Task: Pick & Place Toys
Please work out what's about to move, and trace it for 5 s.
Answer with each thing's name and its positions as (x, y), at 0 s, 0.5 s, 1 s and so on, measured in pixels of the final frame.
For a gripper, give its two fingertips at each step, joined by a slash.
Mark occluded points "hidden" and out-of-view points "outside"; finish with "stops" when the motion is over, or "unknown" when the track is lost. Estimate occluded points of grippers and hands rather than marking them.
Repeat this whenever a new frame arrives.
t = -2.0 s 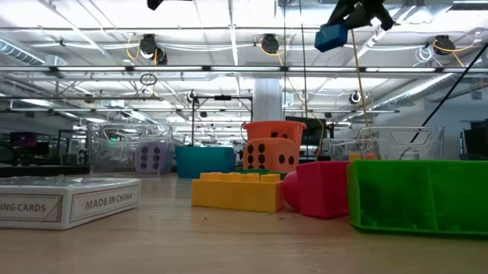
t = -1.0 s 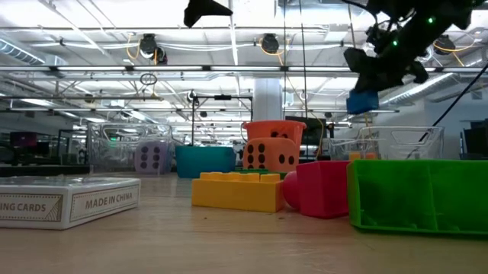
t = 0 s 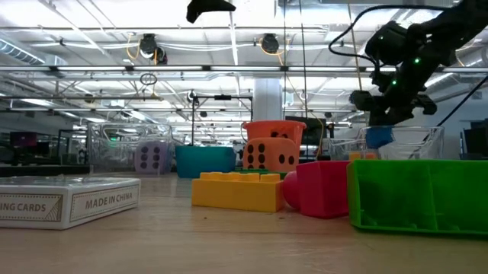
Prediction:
blue toy brick: (379, 137) (379, 147) (379, 155) (377, 158) (377, 160) stops
robot's left gripper: (235, 7)/outside (234, 8)/outside (233, 11)/outside (232, 13)/outside (232, 13)/outside (232, 13)/outside outside outside outside outside outside
robot's right gripper: (371, 128)/(380, 128) (369, 142)/(377, 143) (370, 151)/(379, 152) (367, 151)/(377, 152) (367, 151)/(378, 152) (354, 139)/(364, 140) (333, 94)/(342, 97) (310, 29)/(313, 36) outside outside/(311, 13) (354, 27)/(344, 38)

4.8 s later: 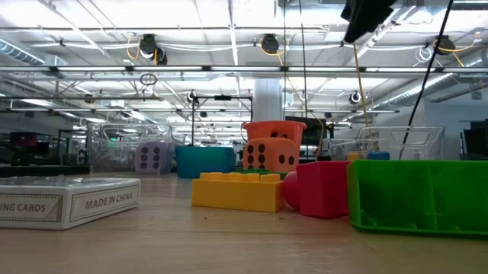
robot's right gripper: (355, 29)/(348, 41) (315, 12)/(310, 24) outside (324, 48)/(314, 58) (335, 99)/(325, 105) (338, 146)/(319, 143) (339, 160)/(320, 157) (340, 173)/(323, 168) (334, 173)/(322, 169) (335, 172)/(327, 169) (299, 101)/(296, 99)

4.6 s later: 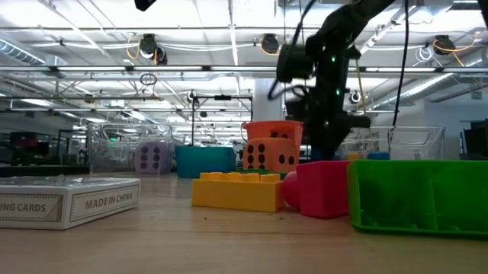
robot's right gripper: (329, 163)/(321, 160) (286, 70)/(288, 72) outside outside outside outside outside outside outside outside outside

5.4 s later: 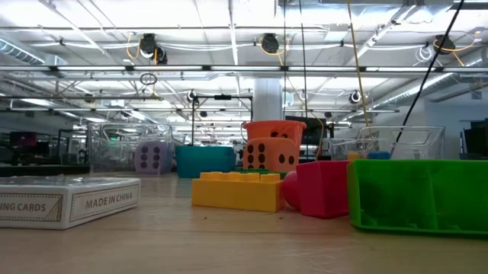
small blue toy brick: hidden (230, 8) (236, 5) (245, 2) (246, 1) (243, 2) (241, 1) hidden hidden hidden hidden
robot's left gripper: outside (212, 9)/outside (218, 8)/outside outside outside outside outside outside outside outside outside
robot's right gripper: outside outside outside/(243, 5) outside/(241, 11) outside/(239, 7) outside/(239, 3) outside outside outside stops

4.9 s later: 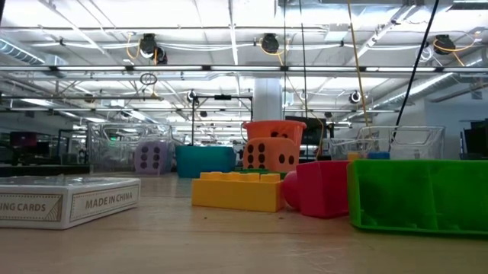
small blue toy brick: hidden hidden hidden hidden hidden hidden hidden hidden hidden (303, 0) (323, 36)
robot's right gripper: outside outside outside outside outside outside outside outside outside outside (309, 24)/(314, 28)

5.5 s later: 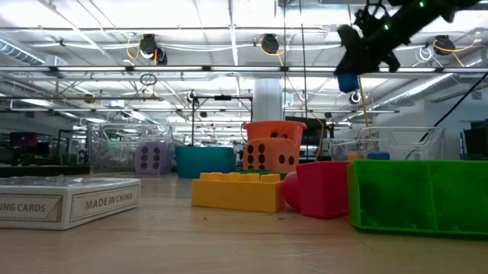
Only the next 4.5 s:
small blue toy brick: (348, 81) (365, 119) (368, 141) (365, 150) (364, 151) hidden hidden hidden hidden hidden
robot's right gripper: (334, 72)/(339, 75) (355, 112)/(362, 114) (356, 132)/(364, 135) (354, 144)/(361, 146) (353, 146)/(362, 148) (341, 126)/(350, 128) (313, 74)/(318, 80) (300, 67)/(304, 78) outside/(291, 10) outside

